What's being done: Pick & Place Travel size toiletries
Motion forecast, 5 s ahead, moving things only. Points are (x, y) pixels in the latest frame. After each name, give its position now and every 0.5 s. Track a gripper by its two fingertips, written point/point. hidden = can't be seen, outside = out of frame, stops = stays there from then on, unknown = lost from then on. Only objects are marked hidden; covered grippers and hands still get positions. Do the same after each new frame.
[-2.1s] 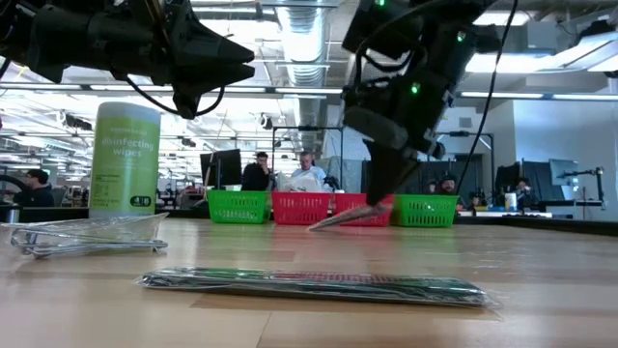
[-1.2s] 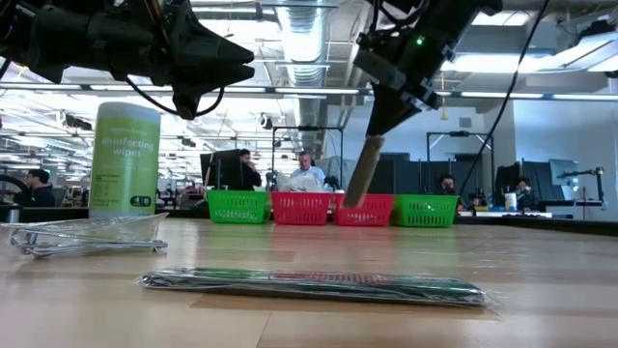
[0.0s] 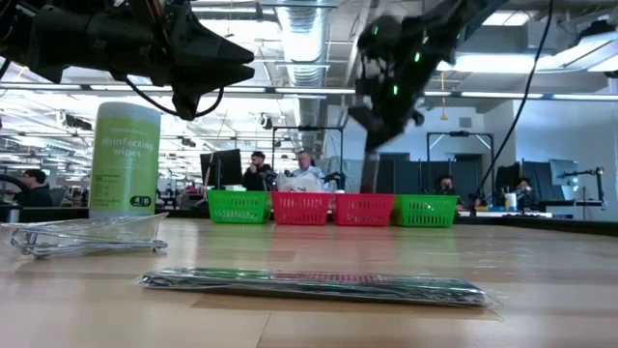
plastic-wrapped brown flat stick: (369, 178) (358, 193) hidden hidden hidden hidden hidden hidden hidden hidden hidden
robot's left gripper: (254, 71)/(253, 58) (255, 73)/(255, 61) (255, 74)/(255, 61) (255, 73)/(255, 61) (242, 66)/(238, 49) (145, 69)/(135, 40) (127, 116)/(122, 98) (113, 164)/(111, 138) outside outside (23, 172)/(23, 161)
robot's right gripper: (365, 152)/(365, 152) (363, 171)/(363, 171) (357, 174)/(363, 173) (327, 157)/(329, 163) (306, 101)/(304, 112) (312, 87)/(308, 101) (326, 87)/(321, 102) (334, 90)/(327, 105) (340, 96)/(333, 110) (354, 97)/(345, 112) (357, 95)/(348, 111)

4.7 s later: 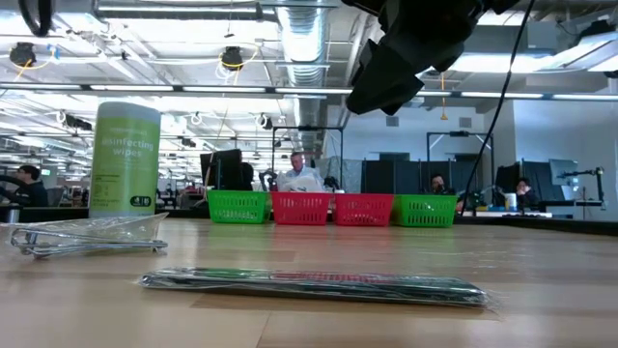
metal grooming tool in clear bag: (87, 238) (87, 238) (87, 238) (86, 238) (86, 239) (85, 240) (143, 143) (197, 38) hidden hidden hidden
robot's left gripper: outside (45, 183)/(50, 169) (58, 219)/(70, 216) (47, 247)/(58, 244) (43, 260)/(49, 260) (48, 255)/(50, 255) (128, 155)/(130, 151) (187, 40)/(189, 34) (200, 5)/outside outside (236, 34)/(239, 31)
robot's right gripper: (358, 94)/(349, 110) (352, 98)/(344, 113) (348, 101)/(341, 115) (347, 100)/(341, 114) (345, 100)/(338, 114) (345, 100)/(338, 114) (325, 80)/(319, 95) (295, 72)/(293, 86) outside/(255, 13) outside/(249, 0) outside

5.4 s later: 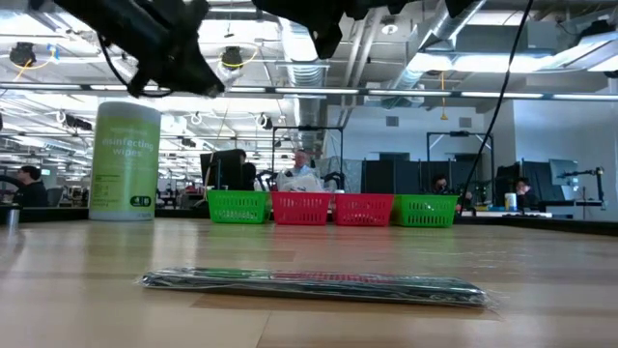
plastic-wrapped black comb: (315, 286) (315, 286) (315, 286) (315, 286) (315, 286) (315, 286) (315, 286) (315, 286) (315, 286) (323, 287) (342, 290)
robot's left gripper: (218, 91)/(221, 89) (235, 138)/(238, 136) (245, 166)/(249, 165) (244, 179)/(250, 178) (244, 178)/(253, 176) (279, 120)/(283, 111) (237, 83)/(229, 62) (212, 129)/(198, 106) (210, 163)/(192, 138) (212, 193)/(195, 172) (169, 214)/(138, 191)
robot's right gripper: outside outside/(254, 6) outside/(256, 11) outside/(257, 13) (261, 2)/(260, 20) (296, 32)/(291, 51) (360, 6)/(344, 43) (392, 178)/(360, 207) (363, 228)/(341, 237) (379, 302)/(355, 284) (358, 320)/(344, 298)

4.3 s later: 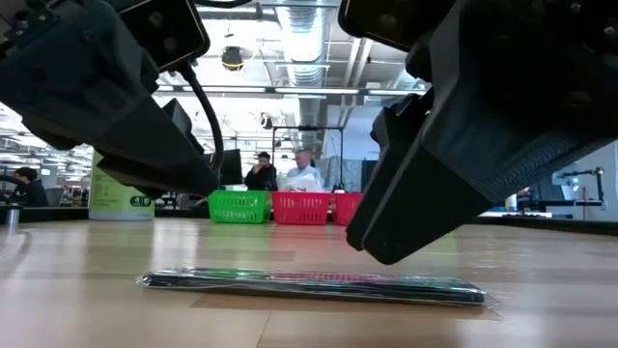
plastic-wrapped black comb: (315, 286) (334, 289) (353, 292) (361, 290) (367, 289) (368, 288) (373, 286) (378, 292) (370, 293) (346, 289) (349, 290)
robot's left gripper: (211, 185)/(193, 164) (203, 200)/(182, 177) (172, 276)/(140, 266) (214, 235)/(190, 227) (261, 246)/(229, 245) (270, 328)/outside (270, 335)/(265, 346) (276, 302)/(276, 302) (287, 167)/(287, 167) (250, 216)/(250, 216) (209, 226)/(209, 226)
robot's right gripper: (374, 253)/(352, 250) (361, 320)/(344, 297) (360, 323)/(345, 300) (360, 324)/(347, 302) (357, 321)/(345, 301) (353, 319)/(343, 300) (386, 340)/(372, 320) (392, 337)/(392, 336) (369, 282)/(369, 282) (344, 207)/(344, 207) (421, 239)/(401, 238)

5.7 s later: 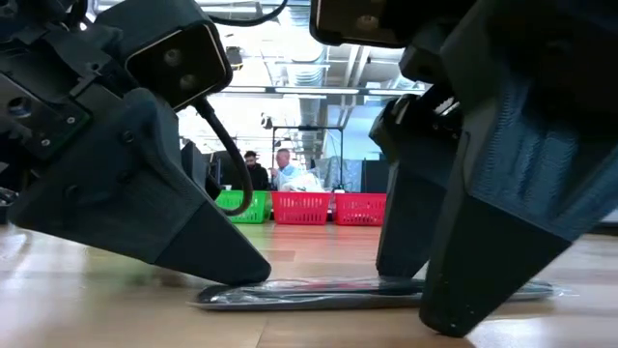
plastic-wrapped black comb: (375, 294) (378, 280) (381, 265) (384, 251) (370, 259) (357, 266) (343, 274) (330, 274) (270, 290) (246, 292) (245, 292)
robot's left gripper: (234, 342)/(234, 342) (227, 346)/(227, 346) (246, 234)/(246, 234) (231, 225)/(231, 225) (224, 232)/(223, 232) (293, 191)/(289, 183) (295, 258)/(291, 255) (291, 268)/(285, 262) (288, 255)/(276, 239) (289, 248)/(280, 222) (280, 286)/(278, 264)
robot's right gripper: outside/(403, 338) outside (404, 309)/(403, 309) (401, 224)/(401, 224) (422, 199)/(421, 199) (499, 258)/(468, 238) (490, 284)/(436, 249) (486, 319)/(443, 289) (443, 326)/(407, 296) (431, 335)/(398, 307) (432, 336)/(402, 308)

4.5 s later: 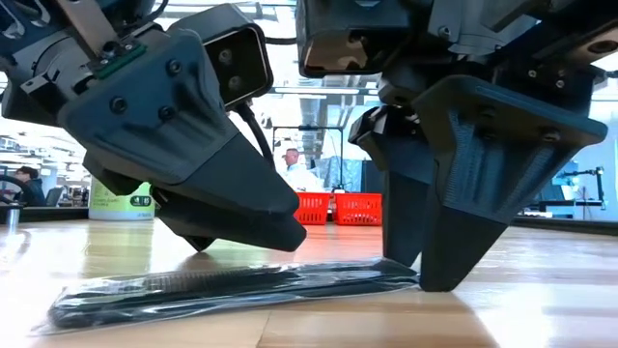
plastic-wrapped black comb: (246, 292) (245, 292) (242, 293) (238, 300) (234, 307) (232, 307) (247, 289) (261, 285) (269, 285) (256, 289) (230, 300)
robot's left gripper: (289, 248)/(280, 222) (280, 286)/(278, 264) (274, 299)/(274, 266) (245, 319)/(231, 288) (261, 346)/(248, 327) outside (272, 262)/(271, 262) (257, 307)/(257, 307) (252, 326)/(252, 326) (236, 328)/(236, 328) (238, 331)/(238, 331)
robot's right gripper: (431, 335)/(398, 307) (432, 336)/(402, 308) (434, 336)/(404, 309) (426, 327)/(395, 301) (393, 317)/(374, 299) (387, 313)/(386, 312) (394, 236)/(394, 236) (385, 219)/(382, 218) (408, 280)/(375, 258) (375, 312)/(353, 294) (370, 316)/(351, 305)

